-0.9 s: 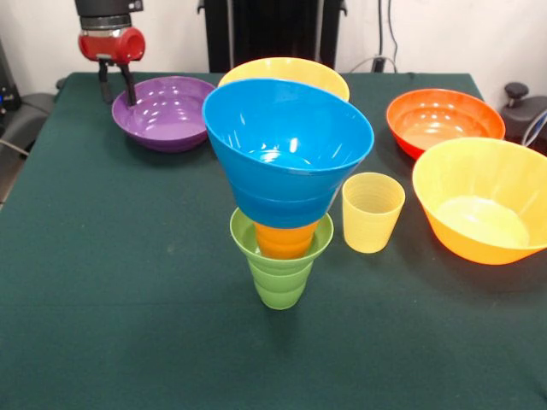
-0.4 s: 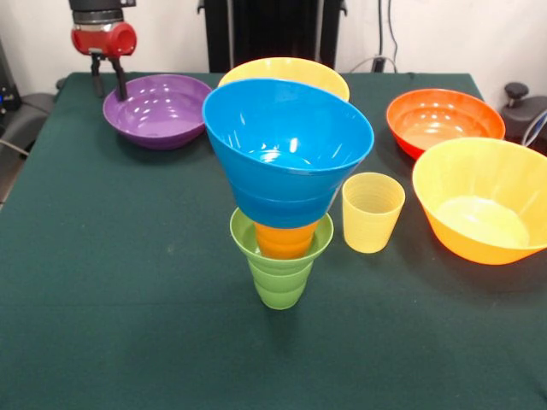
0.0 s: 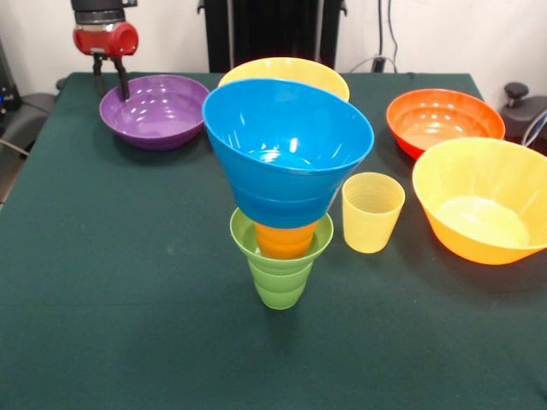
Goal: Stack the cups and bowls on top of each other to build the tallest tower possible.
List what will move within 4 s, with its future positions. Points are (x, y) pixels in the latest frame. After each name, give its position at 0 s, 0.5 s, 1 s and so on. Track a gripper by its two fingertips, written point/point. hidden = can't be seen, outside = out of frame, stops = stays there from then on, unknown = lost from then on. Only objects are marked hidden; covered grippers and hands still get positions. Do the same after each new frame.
purple bowl: (156, 112) (151, 108) (154, 111) (144, 107) (121, 93) (100, 75) (62, 59) (24, 35) (2, 13)
gripper: (133, 90)/(117, 88) (141, 92)/(126, 91) (135, 90)/(135, 90) (131, 88)/(131, 88) (106, 71)/(106, 71) (76, 52)/(76, 52) (41, 37)/(41, 37) outside outside

